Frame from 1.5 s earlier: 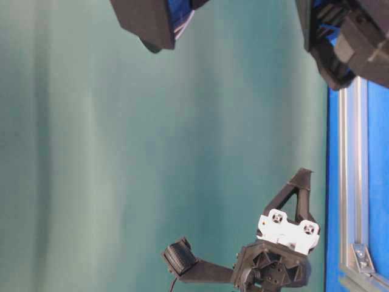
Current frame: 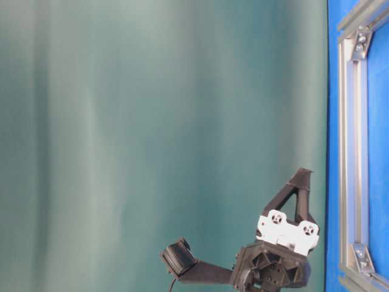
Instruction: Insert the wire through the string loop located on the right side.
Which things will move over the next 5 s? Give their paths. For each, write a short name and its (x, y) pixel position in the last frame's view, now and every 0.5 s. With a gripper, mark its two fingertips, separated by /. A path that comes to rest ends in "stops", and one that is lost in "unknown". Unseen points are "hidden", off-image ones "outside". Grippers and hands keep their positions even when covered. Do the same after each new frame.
left gripper: (310, 171)/(308, 170) (310, 171)/(308, 169) (311, 170)/(308, 169) (311, 170)/(308, 169) (311, 170)/(308, 169) (311, 170)/(308, 169) (311, 170)/(308, 169) (311, 170)/(308, 169) (323, 167)/(320, 166) (349, 159)/(346, 158) outside

